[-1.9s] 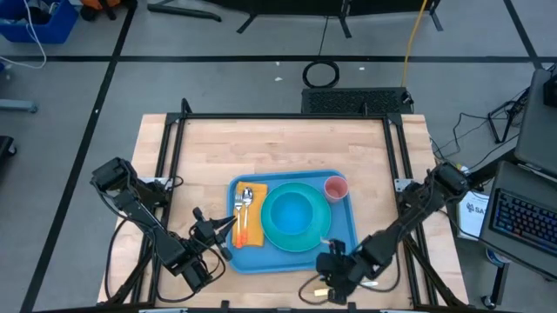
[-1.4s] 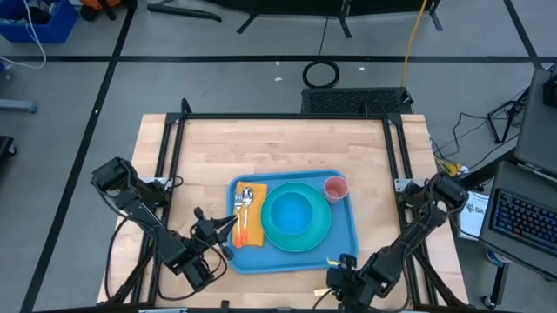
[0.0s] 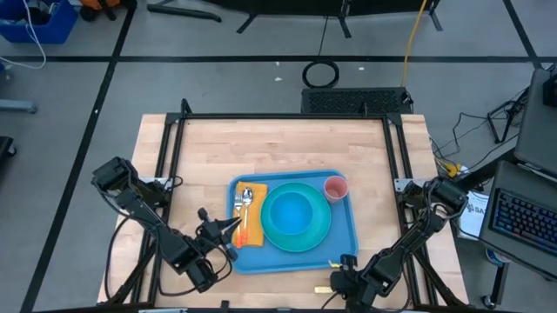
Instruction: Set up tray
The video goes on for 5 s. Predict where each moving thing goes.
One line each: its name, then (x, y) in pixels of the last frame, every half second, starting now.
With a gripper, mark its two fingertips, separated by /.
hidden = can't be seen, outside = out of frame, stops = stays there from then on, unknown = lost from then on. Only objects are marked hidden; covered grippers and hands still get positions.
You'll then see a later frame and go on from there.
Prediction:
knife with pale yellow handle: (346, 289) (346, 289) (340, 283) (334, 275) (326, 268) (318, 259) (310, 248) (308, 244) (306, 243) (303, 243) (300, 243)
robot's left gripper: (240, 217)/(242, 219) (244, 216)/(245, 218) (245, 217)/(247, 219) (247, 220)/(248, 222) (254, 229)/(255, 231) (260, 235)/(261, 237) (267, 242)/(268, 244) (271, 252)/(272, 256) (269, 248)/(273, 260) stops
robot's right gripper: (340, 290)/(340, 286) (336, 285)/(336, 282) (330, 282)/(330, 280) (326, 281)/(325, 279) (317, 271)/(317, 269) (310, 264)/(310, 261) (299, 251)/(299, 249) (299, 248)/(298, 246) (295, 245)/(295, 243) (291, 245)/(291, 243) (289, 245)/(289, 243)

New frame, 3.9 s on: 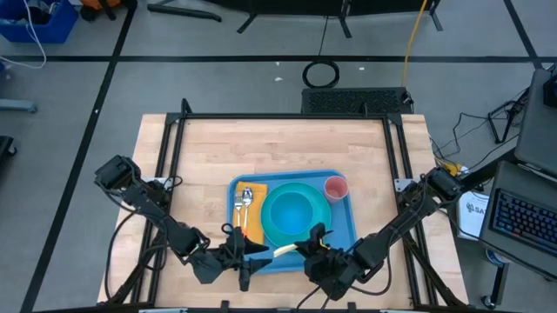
knife with pale yellow handle: (306, 243) (304, 243) (301, 243) (298, 244) (294, 247) (293, 247) (278, 243) (269, 236) (261, 230) (253, 227) (252, 216)
robot's left gripper: (269, 248)/(272, 260) (269, 247)/(272, 260) (268, 247)/(272, 259) (271, 248)/(273, 257) (270, 246)/(271, 249) (268, 246)/(269, 249) (263, 243)/(264, 246) (252, 242)/(253, 245) (232, 238)/(234, 241) (224, 237)/(225, 240) (227, 228)/(229, 231)
robot's right gripper: (296, 246)/(296, 244) (292, 245)/(292, 243) (289, 246)/(289, 244) (287, 247)/(287, 245) (288, 248)/(287, 246) (287, 247)/(287, 247) (289, 247)/(289, 247) (293, 247)/(293, 247) (294, 247)/(294, 247) (295, 246)/(295, 246) (284, 241)/(284, 241)

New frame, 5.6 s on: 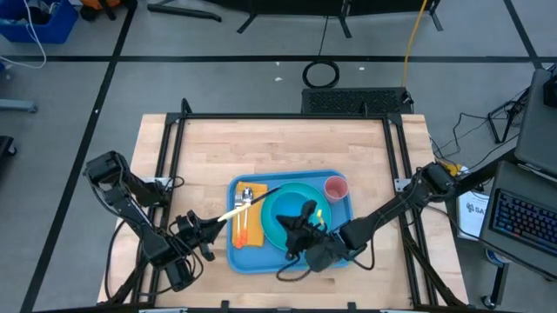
knife with pale yellow handle: (249, 204) (243, 197) (240, 190) (239, 184) (239, 181) (239, 177) (240, 177) (242, 181) stops
robot's left gripper: (225, 218)/(226, 220) (220, 209)/(221, 211) (214, 200)/(215, 203) (212, 198)/(213, 200) (211, 194)/(212, 197) (212, 192)/(214, 194) (214, 191)/(216, 193) (217, 195)/(219, 197) stops
robot's right gripper: (278, 217)/(278, 217) (258, 215)/(258, 215) (267, 218)/(267, 217) (259, 211)/(258, 200) (241, 206)/(241, 195) (239, 194)/(240, 183) (240, 185)/(241, 175) (240, 182)/(241, 173) (240, 182)/(240, 178) (240, 183)/(240, 182) (239, 184)/(239, 183)

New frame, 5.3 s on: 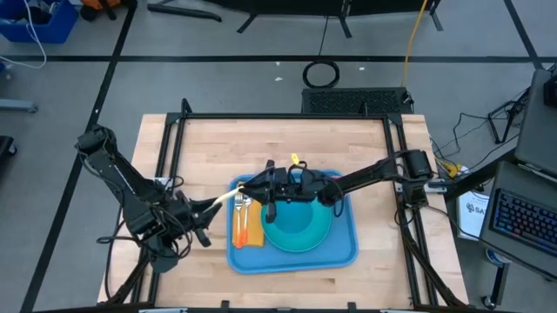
knife with pale yellow handle: (242, 187) (250, 179) (257, 174) (261, 180) (265, 189) (265, 204) (265, 219) (262, 221) (260, 220) stops
robot's left gripper: (219, 199)/(222, 204) (222, 205)/(225, 210) (222, 211)/(224, 217) (221, 212)/(224, 218) (221, 211)/(223, 217) (223, 214)/(225, 221) (223, 215)/(226, 221) (228, 225)/(230, 230) (241, 228)/(243, 233) (245, 226)/(248, 233) (251, 222)/(255, 232)
robot's right gripper: (240, 184)/(240, 183) (245, 178)/(246, 177) (255, 172)/(255, 171) (259, 181)/(259, 180) (263, 190)/(264, 189) (266, 206)/(266, 205) (265, 221)/(265, 221) (256, 221)/(256, 221) (257, 224)/(257, 223) (256, 223)/(256, 222) (253, 221)/(253, 220)

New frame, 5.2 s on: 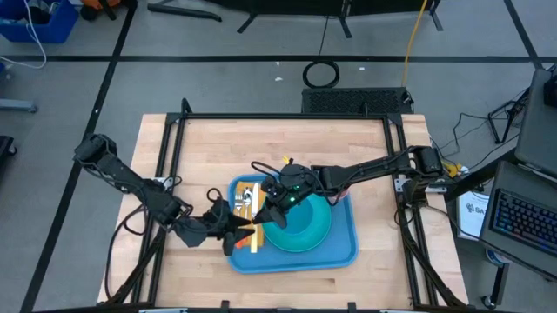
knife with pale yellow handle: (255, 218) (255, 218) (255, 217) (252, 218) (246, 220) (238, 222) (236, 222) (239, 220) (242, 215) (247, 215) (251, 215)
robot's left gripper: (252, 222)/(255, 231) (256, 223)/(257, 229) (257, 224)/(257, 226) (255, 224)/(255, 226) (248, 228)/(248, 229) (237, 228)/(238, 229) (235, 229)/(235, 230) (241, 225)/(241, 226) (244, 220)/(245, 220) (247, 221)/(248, 221) (254, 225)/(255, 225)
robot's right gripper: (253, 221)/(253, 221) (253, 221)/(253, 221) (252, 221)/(252, 220) (252, 219)/(252, 218) (251, 219)/(251, 217) (251, 225)/(251, 223) (257, 245)/(256, 243) (271, 236)/(270, 234) (292, 223)/(292, 221) stops

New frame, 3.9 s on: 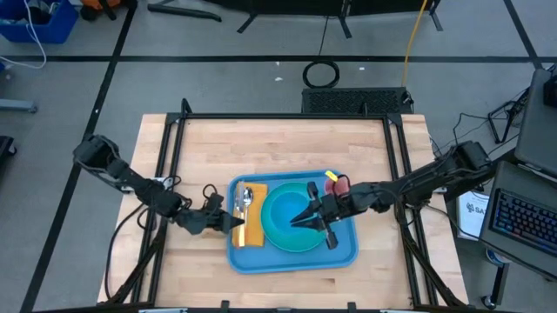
knife with pale yellow handle: (241, 215) (246, 215) (250, 215) (254, 216) (253, 216) (256, 217) (259, 218) stops
robot's left gripper: (244, 221)/(244, 222) (245, 219)/(246, 220) (253, 225)/(254, 225) (255, 223)/(256, 223) (254, 223)/(255, 223) (255, 223)/(256, 224) (256, 222)/(260, 222) (256, 225)/(258, 225) (255, 249)/(255, 249) (258, 252)/(258, 252) (256, 255)/(256, 255)

